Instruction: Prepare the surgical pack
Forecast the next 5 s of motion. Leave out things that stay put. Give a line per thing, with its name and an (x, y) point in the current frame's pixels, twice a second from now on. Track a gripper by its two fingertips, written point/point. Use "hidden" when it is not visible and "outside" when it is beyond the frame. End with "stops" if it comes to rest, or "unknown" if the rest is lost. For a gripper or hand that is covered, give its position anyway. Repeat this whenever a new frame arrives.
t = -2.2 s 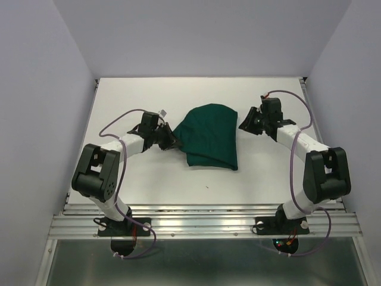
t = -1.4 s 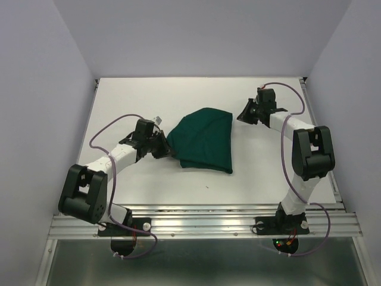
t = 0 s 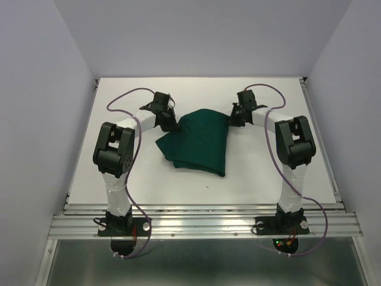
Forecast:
left gripper: (179, 128)/(174, 130) (183, 127)/(178, 129) (187, 125)/(183, 127) (184, 131)/(179, 133) (179, 131)/(174, 134) (177, 131)/(173, 133) (176, 132)/(171, 134) (175, 132)/(170, 134) (173, 133)/(168, 135) (169, 131)/(164, 135) (180, 149)/(176, 152)
right gripper: (229, 122)/(231, 125) (227, 120)/(229, 124) (225, 119)/(228, 123) (230, 111)/(233, 114) (217, 119)/(220, 122) (205, 111)/(208, 115) (196, 111)/(200, 115) (201, 123)/(205, 126) (197, 161)/(200, 164) (198, 142)/(202, 146) (194, 136)/(198, 140)

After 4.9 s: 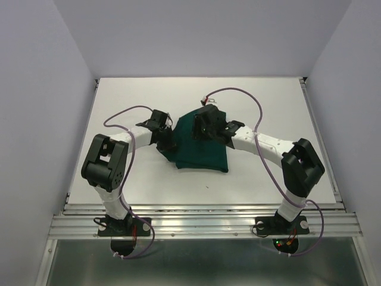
dark green surgical drape bundle: (196, 141) (210, 144) (208, 142) (208, 142) (208, 142) (208, 142) (208, 142) (208, 142) (209, 140) stops
left gripper: (176, 147)/(171, 150) (198, 156)/(194, 159) (180, 144)/(177, 148) (181, 147)/(179, 150) (182, 148)/(179, 151) (181, 147)/(179, 151) (179, 146)/(177, 149) (178, 146)/(177, 148) (180, 149)/(178, 152) (182, 150)/(181, 154) (188, 148)/(185, 152)
right gripper: (193, 135)/(197, 139) (200, 140)/(204, 143) (201, 147)/(205, 150) (206, 167)/(209, 170) (204, 172)/(208, 176) (200, 160)/(204, 163) (198, 152)/(203, 155) (198, 153)/(202, 156) (200, 150)/(205, 153) (202, 147)/(207, 150) (200, 146)/(205, 148)

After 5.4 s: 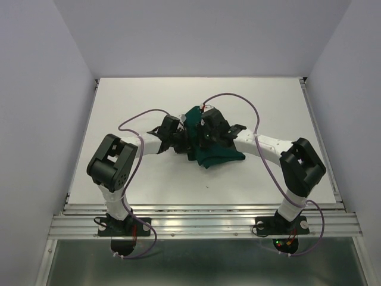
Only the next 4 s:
left gripper: (192, 147)/(189, 151) (195, 143)/(192, 147) (197, 142)/(194, 146) (198, 143)/(196, 147) (196, 146)/(193, 150) (190, 150)/(187, 154) (181, 153)/(179, 156) (179, 147)/(177, 151) (185, 140)/(181, 144)
right gripper: (199, 144)/(204, 147) (202, 142)/(206, 144) (203, 140)/(208, 143) (204, 140)/(209, 142) (202, 142)/(207, 144) (198, 144)/(203, 147) (194, 143)/(198, 146) (195, 146)/(199, 150) (204, 159)/(208, 163)

